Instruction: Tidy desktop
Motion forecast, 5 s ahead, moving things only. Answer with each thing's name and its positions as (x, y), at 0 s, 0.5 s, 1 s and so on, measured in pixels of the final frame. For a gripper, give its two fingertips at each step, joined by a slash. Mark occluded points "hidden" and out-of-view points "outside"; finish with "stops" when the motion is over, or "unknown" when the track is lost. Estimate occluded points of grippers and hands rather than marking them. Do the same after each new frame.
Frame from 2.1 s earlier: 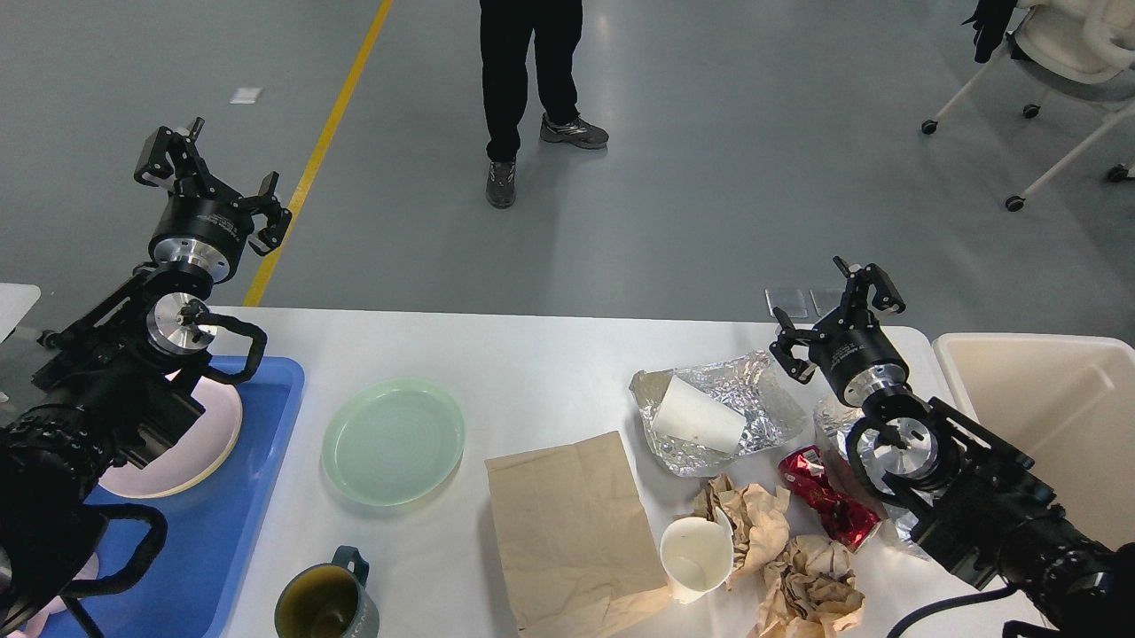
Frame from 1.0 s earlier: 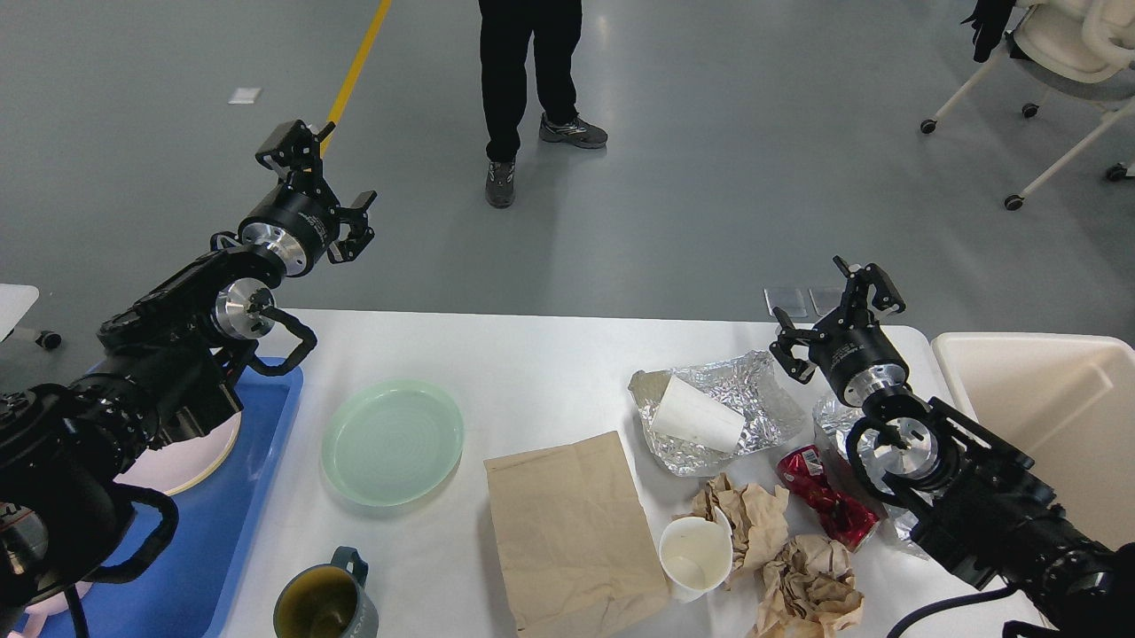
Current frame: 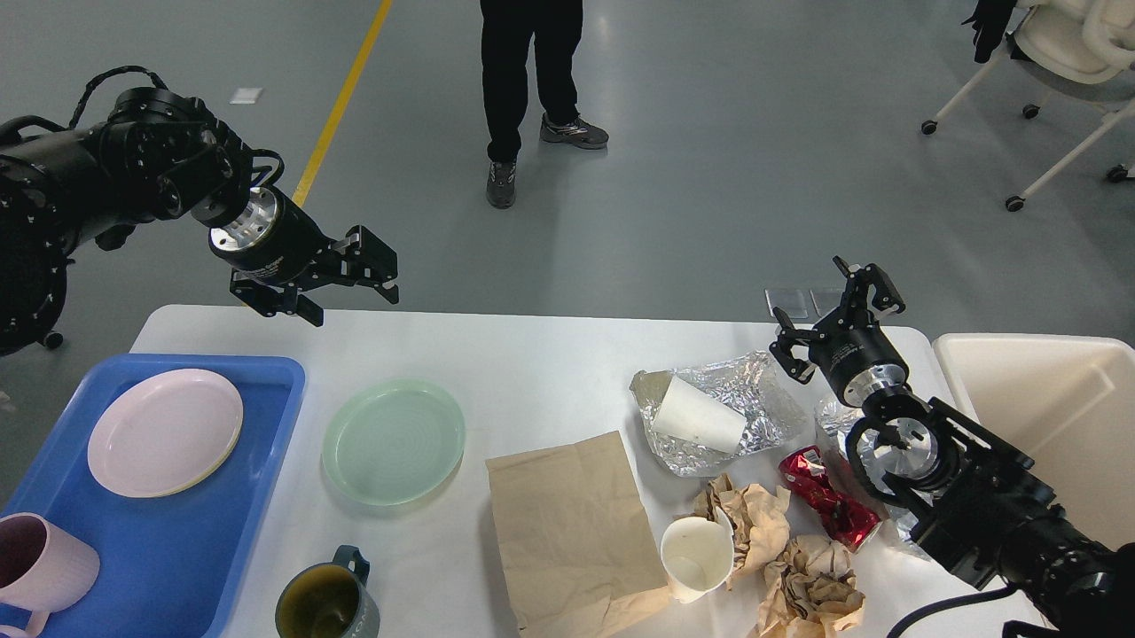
dark teal mug: (328, 601) (328, 601) (328, 601) (328, 601) (328, 601) (328, 601) (330, 597) (343, 576) (356, 556) (356, 485) (305, 397)
robot's left gripper: (387, 293)/(318, 311) (355, 314)/(271, 308) (351, 392)/(260, 371) (355, 447)/(266, 422) (317, 574)/(234, 549) (325, 592)/(247, 569) (320, 603)/(266, 587) (299, 608)/(288, 604) (309, 590)/(309, 590) (315, 448)/(315, 448) (265, 384)/(265, 384)

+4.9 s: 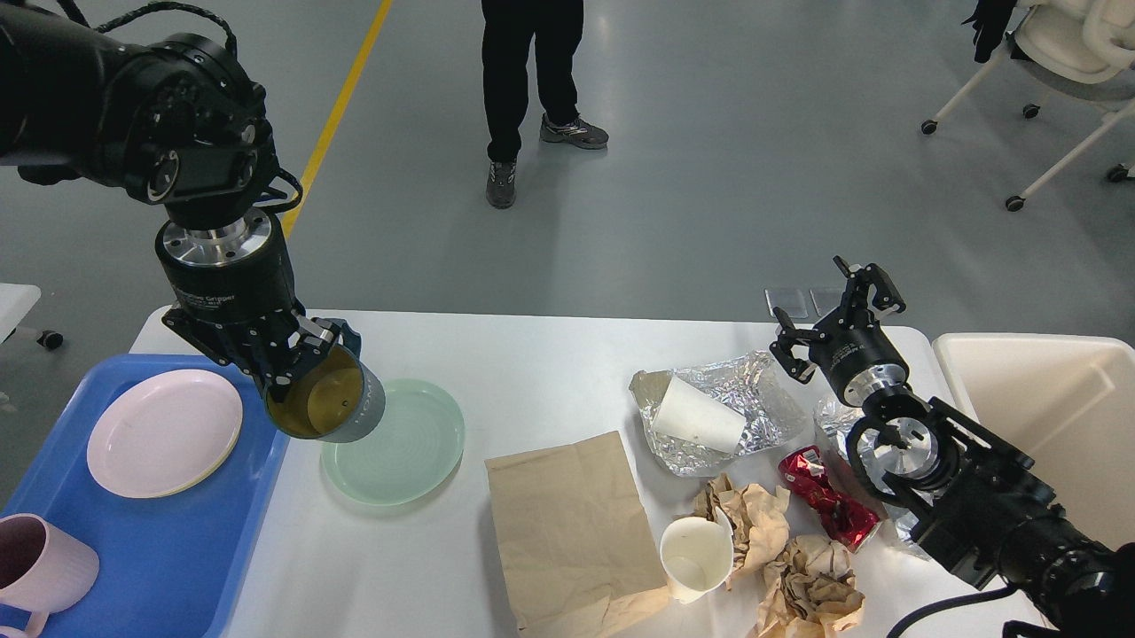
dark teal mug: (326, 390) (233, 420) (143, 539) (138, 570) stops
robot's left gripper: (278, 385)/(278, 385) (155, 436)/(155, 436) (85, 545)/(85, 545) (101, 583)/(75, 590) (135, 515)/(41, 538) (244, 347)/(157, 344) (288, 246)/(194, 228) (328, 407)/(252, 400) (346, 465)/(276, 466) (346, 448)/(279, 448) (327, 454)/(258, 457)

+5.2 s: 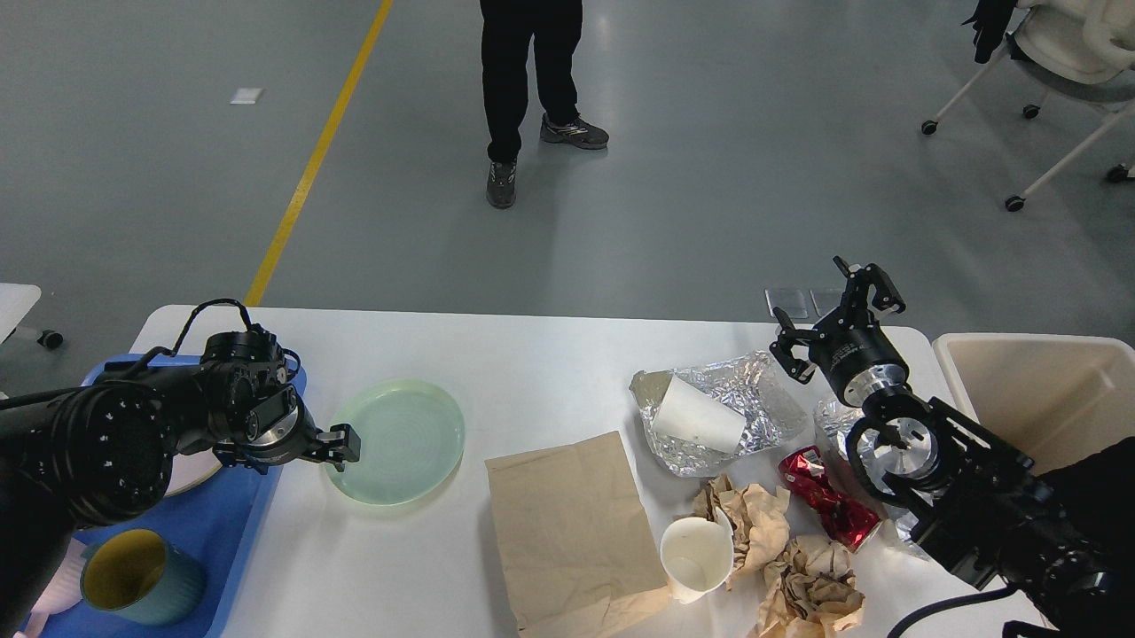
light green plate: (394, 443) (394, 443) (394, 443) (391, 443) (384, 454) (376, 475) (356, 427) (275, 243) (186, 315) (138, 415) (133, 415)
robot's left gripper: (331, 457)/(262, 460) (337, 462)/(267, 463) (364, 445)/(298, 449) (370, 466)/(313, 470) (329, 481)/(310, 484) (305, 493)/(305, 493) (282, 452)/(282, 452) (200, 240)/(200, 240) (65, 353)/(65, 353) (50, 471)/(50, 471) (65, 445)/(65, 445)

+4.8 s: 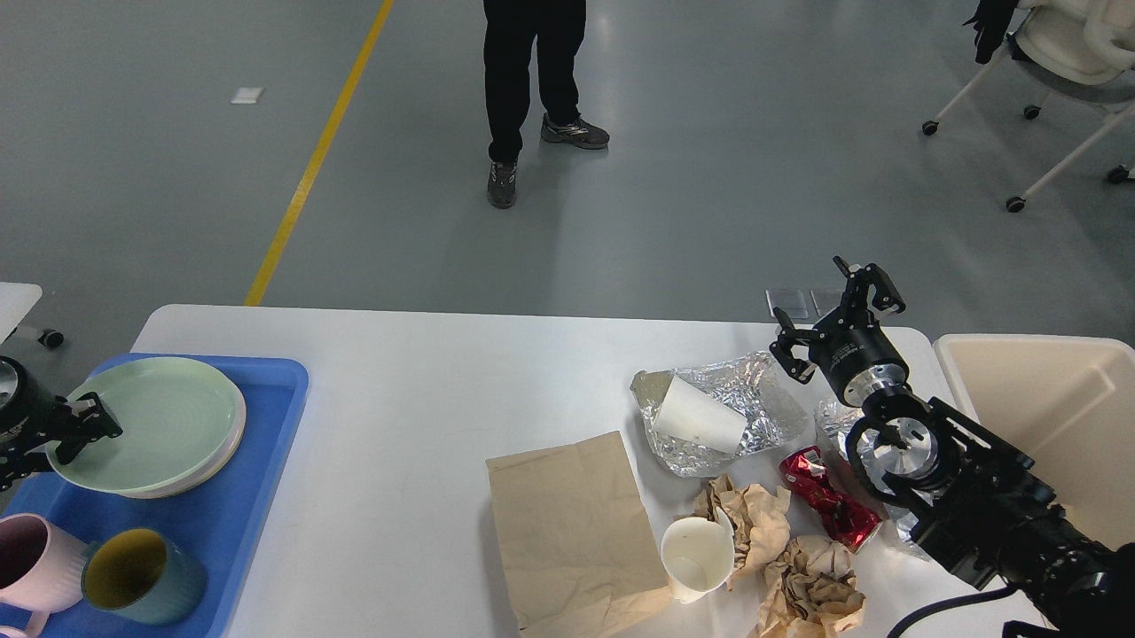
light green plate: (142, 422) (116, 404) (143, 403) (164, 428) stops
robot's left gripper: (61, 455)/(61, 455) (42, 444)/(42, 444) (62, 428)/(46, 435) (99, 408)/(25, 440) (130, 281)/(62, 325) (216, 221)/(205, 286) (185, 158)/(224, 224) (174, 147)/(236, 200) (180, 139)/(241, 194) (191, 173)/(248, 227) (230, 198)/(288, 244)

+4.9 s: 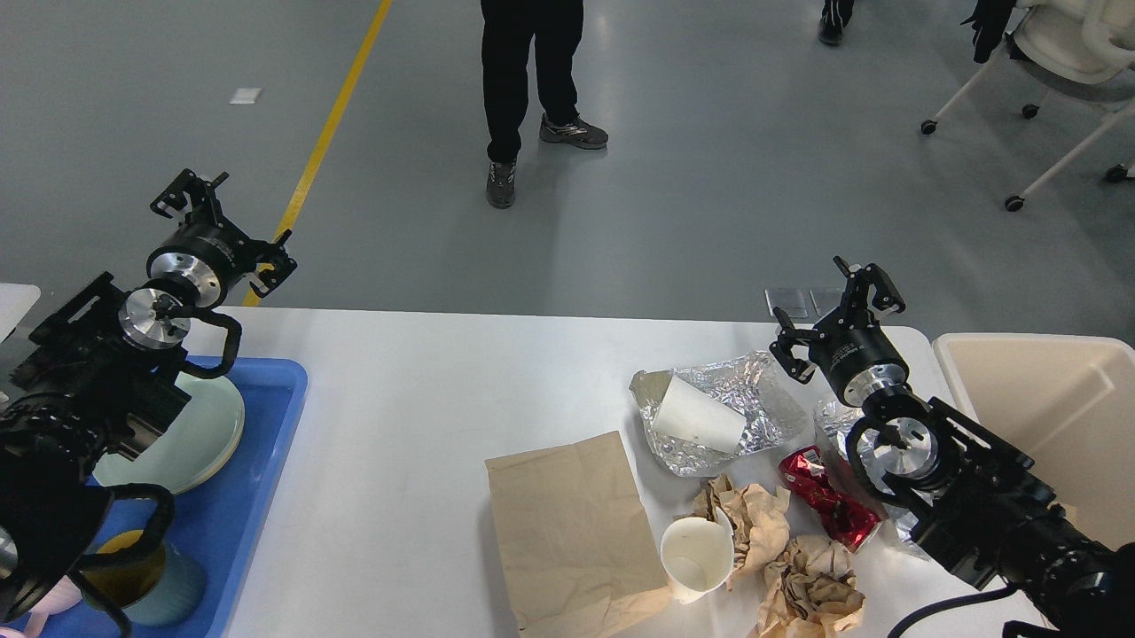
robot's left gripper: (229, 182)/(285, 233) (218, 208)/(281, 248) (226, 229)/(290, 266) stops
robot's right gripper: (837, 257)/(783, 302) (837, 257)/(783, 302) (837, 256)/(783, 302) (837, 257)/(783, 302) (837, 257)/(783, 302) (853, 251)/(798, 297) (872, 241)/(816, 288) (892, 210)/(833, 258) (972, 147)/(909, 203) (851, 205)/(881, 259) (799, 304)/(871, 309)

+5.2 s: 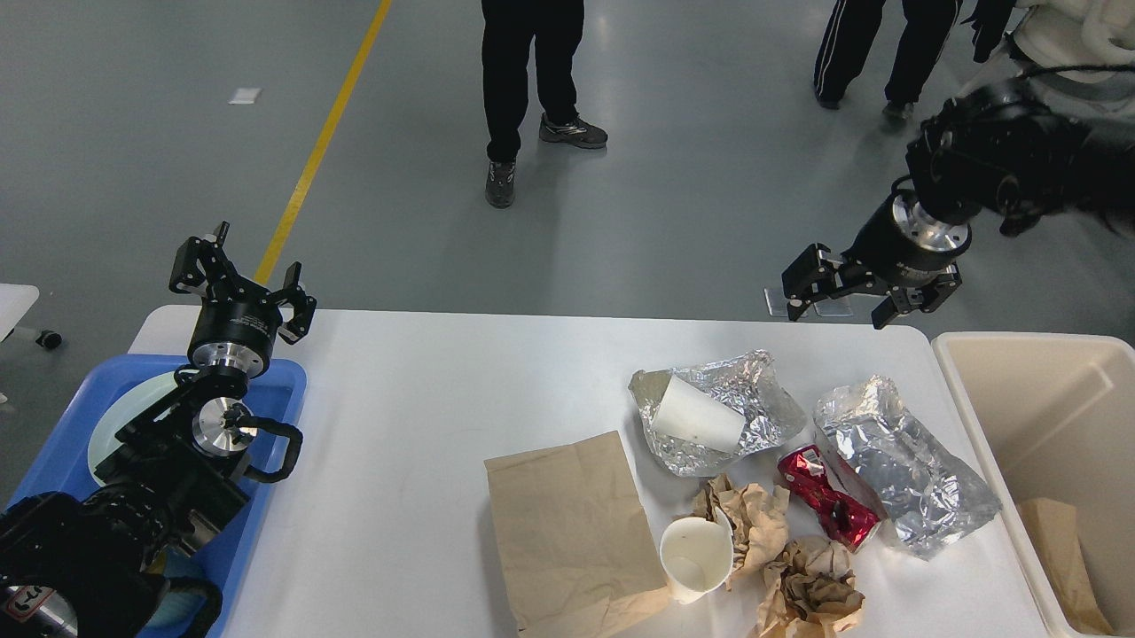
crumpled foil tray: (904, 466) (904, 466) (904, 466) (904, 466) (904, 466) (901, 466) (868, 420) (905, 265) (974, 202) (1066, 303) (1108, 417)
robot's right gripper: (784, 303)/(860, 312) (747, 147)/(835, 160) (866, 339)/(943, 367) (934, 468)/(1007, 510) (928, 491)/(989, 541) (947, 508)/(947, 508) (937, 470)/(937, 470) (978, 334)/(978, 334) (1036, 99)/(1036, 99) outside outside

